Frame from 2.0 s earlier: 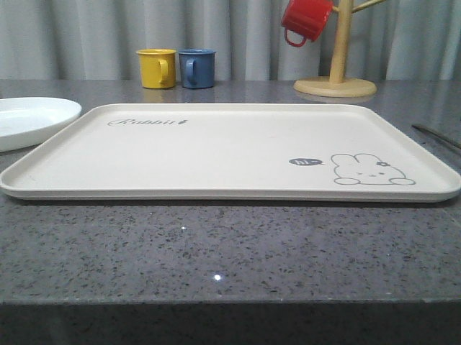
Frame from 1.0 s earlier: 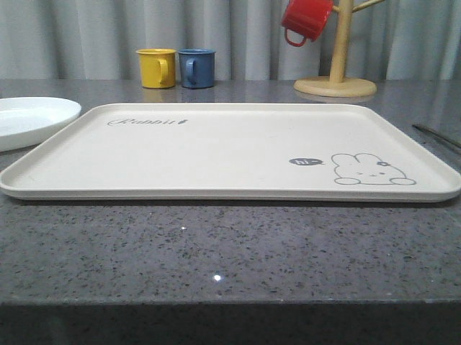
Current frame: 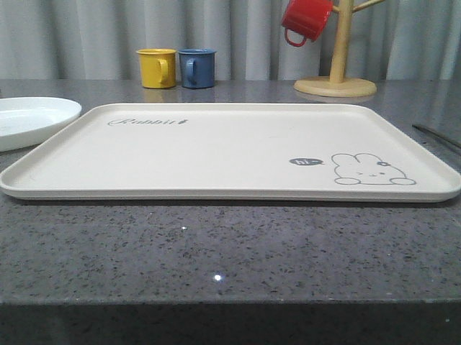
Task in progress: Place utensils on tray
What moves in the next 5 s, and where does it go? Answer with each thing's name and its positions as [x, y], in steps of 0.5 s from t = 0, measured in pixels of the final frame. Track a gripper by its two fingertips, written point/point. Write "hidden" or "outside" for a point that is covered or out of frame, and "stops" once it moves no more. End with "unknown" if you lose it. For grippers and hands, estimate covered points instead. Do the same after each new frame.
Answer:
white plate: [3, 124] [3, 124] [3, 124] [3, 124] [3, 119] [22, 96] [109, 79] [147, 131] [150, 147] stops
left gripper: outside outside outside outside outside outside [64, 55]/[56, 63] [96, 105]/[83, 116] [104, 118]/[84, 132] outside outside

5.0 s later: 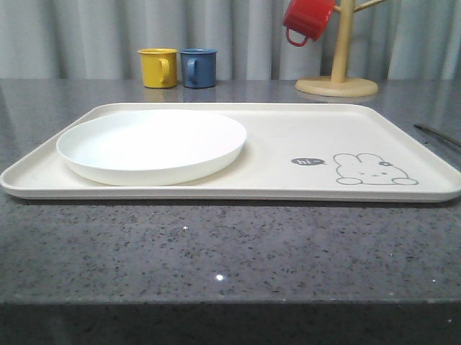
metal fork: [457, 147] [457, 147] [457, 147] [457, 147] [452, 132] [350, 88] [307, 137] [296, 152] stops
right gripper: outside outside [451, 132]/[460, 134] [451, 154]/[460, 156] [457, 137]/[460, 139] [335, 88]/[346, 90] [296, 134]/[307, 135] [311, 117]/[332, 116] [347, 75]/[382, 71] outside outside

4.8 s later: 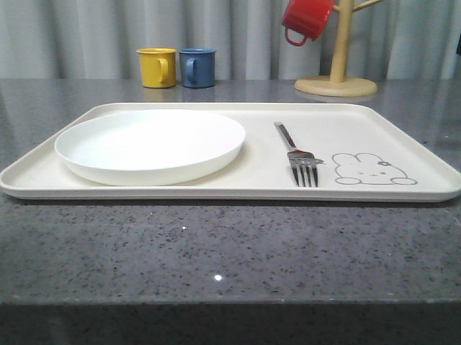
pair of metal chopsticks: hidden hidden [437, 112] [348, 120] [334, 147] stops
metal spoon: hidden hidden hidden hidden hidden hidden hidden hidden hidden [428, 108] [387, 138]
right gripper: outside outside outside [347, 125]/[364, 129] [325, 138]/[357, 143] outside outside outside outside [420, 108]/[426, 112] [365, 125]/[385, 130]

